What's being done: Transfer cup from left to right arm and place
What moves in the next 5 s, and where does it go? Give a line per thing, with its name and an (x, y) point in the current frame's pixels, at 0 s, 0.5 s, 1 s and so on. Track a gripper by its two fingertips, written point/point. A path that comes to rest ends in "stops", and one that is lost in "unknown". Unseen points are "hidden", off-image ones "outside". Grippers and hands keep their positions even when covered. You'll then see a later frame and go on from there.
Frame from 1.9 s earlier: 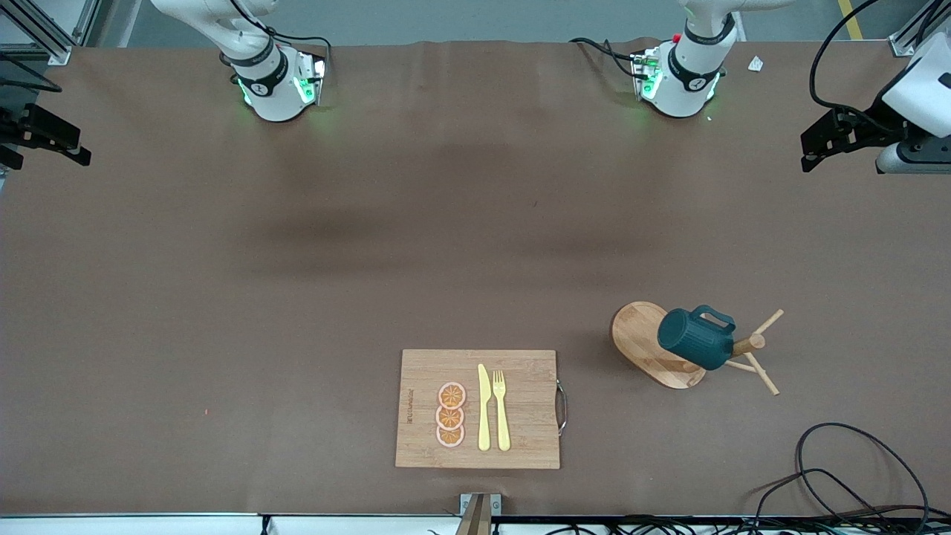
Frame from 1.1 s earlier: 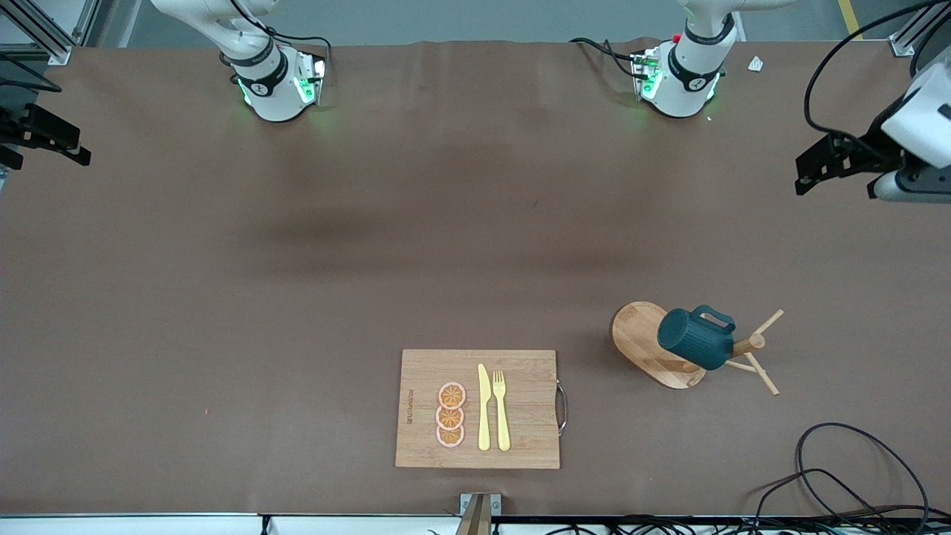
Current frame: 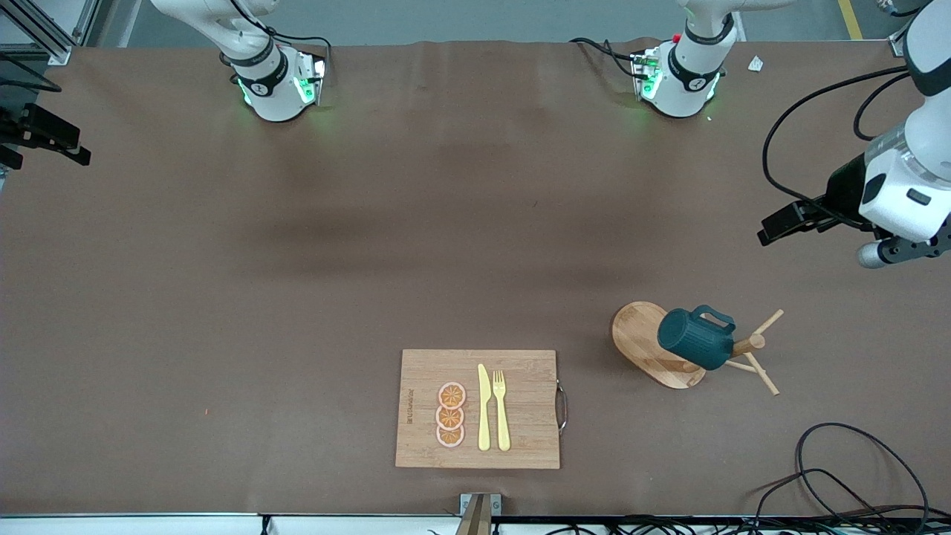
dark teal mug: (695, 337) (695, 337) (695, 337) (695, 337) (695, 337) (695, 337) (695, 337) (694, 337) (683, 332) (659, 320) (607, 298)
robot's left gripper: (763, 240)/(813, 226) (745, 259)/(781, 231) (716, 285)/(741, 251) (710, 302)/(726, 266) (707, 319)/(714, 282) (699, 334)/(701, 296) (698, 342)/(697, 304) (695, 350)/(693, 313) (694, 351)/(692, 318) (662, 337)/(663, 301) (595, 306)/(610, 274)

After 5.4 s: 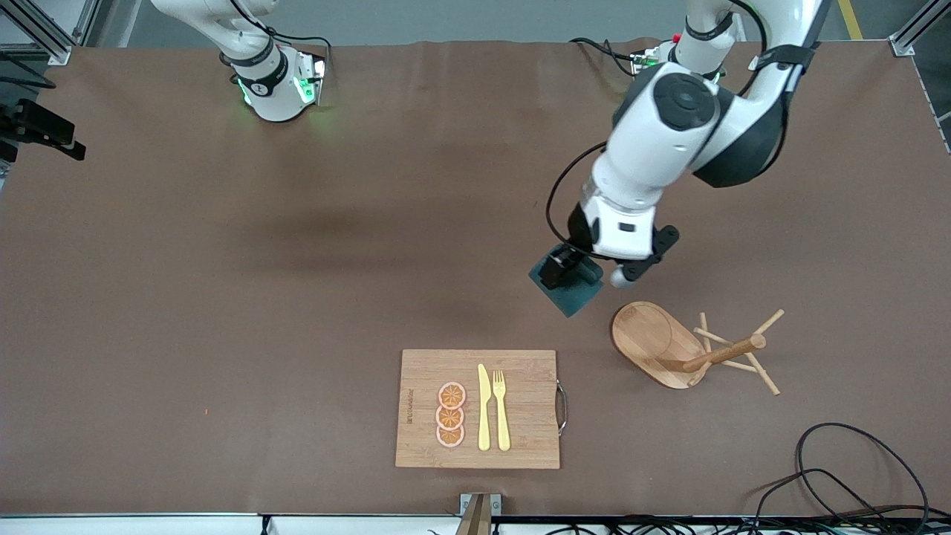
dark teal mug: (566, 281) (522, 278) (479, 273) (447, 268) (438, 278) stops
robot's left gripper: (549, 286)/(576, 261) (502, 279)/(536, 262) (453, 264)/(490, 254) (425, 264)/(460, 260) (421, 274)/(454, 274) (427, 281)/(459, 283) (426, 260)/(463, 258) (427, 221)/(463, 211) (429, 179)/(464, 165) (454, 151)/(491, 128) (521, 167)/(564, 137)
robot's right gripper: (18, 156)/(82, 154) (18, 156)/(82, 154) (20, 171)/(84, 170) (30, 215)/(89, 216) (19, 236)/(77, 233) (28, 234)/(83, 242) (108, 245)/(157, 263) (210, 277)/(256, 288) (264, 290)/(309, 296) (308, 290)/(352, 295) (351, 286)/(392, 293)

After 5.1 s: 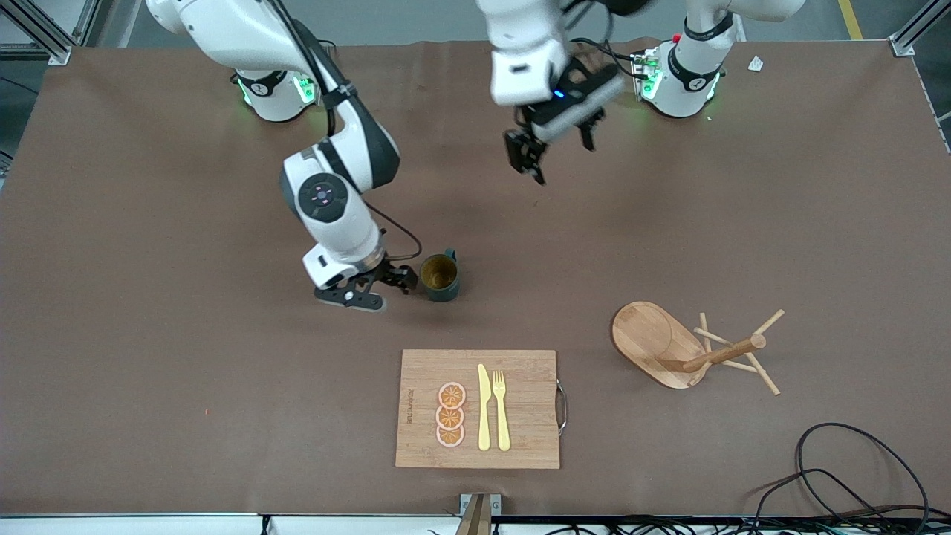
dark teal mug: (440, 276) (440, 276) (440, 276) (435, 279) (397, 290) (355, 300) (298, 299) (247, 281) (218, 267) stops
robot's left gripper: (541, 182)/(586, 151) (646, 236)/(698, 207) (723, 252)/(783, 233) (773, 241)/(838, 233) (796, 203)/(865, 204) (776, 190)/(843, 192) (766, 186)/(832, 190) (763, 184)/(829, 189) (770, 186)/(835, 190) (776, 187)/(841, 190) (777, 185)/(842, 189)
robot's right gripper: (363, 283)/(404, 290) (397, 269)/(437, 273) (406, 276)/(432, 278) (417, 280)/(419, 280) (380, 300)/(382, 299) (345, 312)/(347, 311) (276, 317)/(277, 316) (234, 297)/(235, 295) (213, 282)/(213, 280) (214, 282)/(213, 280) (215, 285)/(214, 271)

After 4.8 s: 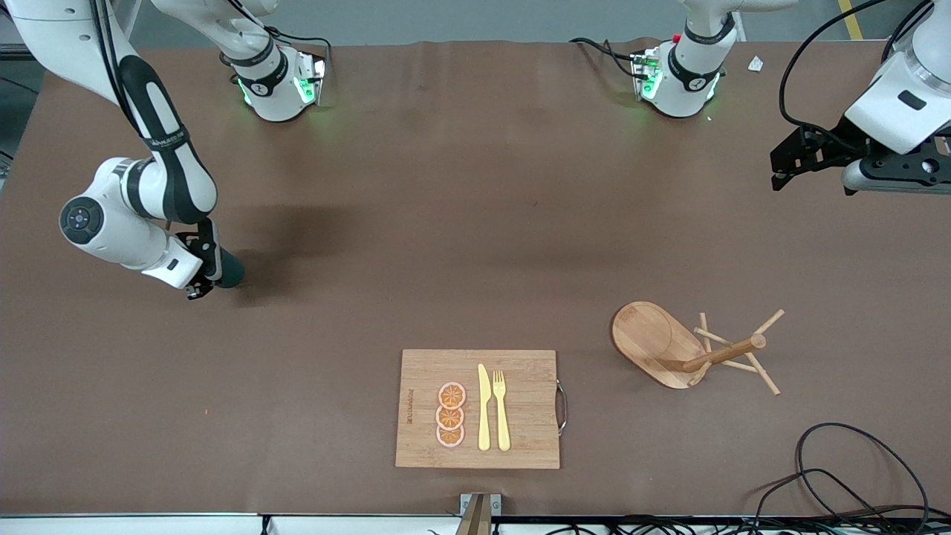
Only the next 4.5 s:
robot's left gripper: (776, 186)/(842, 190) (781, 181)/(847, 183) (797, 182)/(863, 181) (796, 180)/(861, 180) (796, 179)/(861, 179) (807, 170)/(873, 168) (803, 167)/(869, 165) (807, 166)/(874, 165) (812, 164)/(879, 165) (815, 164)/(883, 165)
robot's right gripper: (215, 282)/(214, 277) (202, 293)/(200, 258) (167, 296)/(187, 256) (148, 292)/(179, 257) (93, 283)/(139, 262) (99, 256)/(148, 255) (53, 232)/(109, 233) (44, 227)/(100, 229) (48, 219)/(103, 224) (46, 202)/(105, 208)

